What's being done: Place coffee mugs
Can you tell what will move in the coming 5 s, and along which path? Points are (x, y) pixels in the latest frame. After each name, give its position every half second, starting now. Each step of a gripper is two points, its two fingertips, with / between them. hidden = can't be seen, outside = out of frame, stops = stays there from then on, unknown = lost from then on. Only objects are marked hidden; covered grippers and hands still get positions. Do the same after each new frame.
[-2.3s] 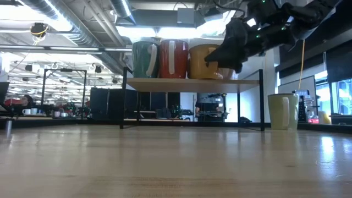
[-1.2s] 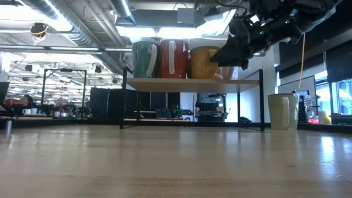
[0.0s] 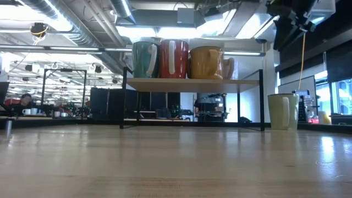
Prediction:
light green mug: (283, 112) (283, 112) (283, 112) (283, 112) (291, 104) (292, 78) (275, 45) (253, 43) (249, 45) (251, 46) (244, 49)
robot's right gripper: (270, 42)/(274, 44) (271, 65)/(275, 65) (275, 83)/(280, 83) (273, 94)/(278, 94) (277, 91)/(277, 91) (280, 63)/(280, 63) (272, 25)/(272, 25) (248, 17)/(248, 17) (246, 27)/(246, 27) (245, 27)/(245, 27) (241, 27)/(241, 27)

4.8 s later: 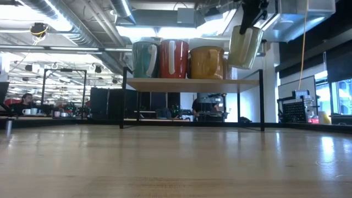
light green mug: (244, 47) (244, 52) (243, 57) (241, 60) stops
robot's right gripper: (241, 29)/(241, 29) (240, 30)/(240, 30) (239, 40)/(239, 40) (238, 43)/(238, 43) (236, 43)/(236, 45) (239, 28)/(241, 32) outside outside outside outside outside

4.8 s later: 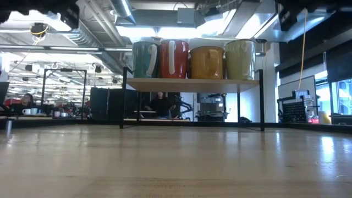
robot's left gripper: outside (78, 8)/(78, 8) (83, 16)/(83, 16) (87, 26)/(87, 26) (82, 34)/(82, 34) (83, 43)/(83, 43) stops
robot's right gripper: outside (283, 6)/(282, 7) (293, 1)/(292, 1) (292, 11)/(291, 12) (293, 39)/(292, 39) (293, 41)/(292, 42) stops

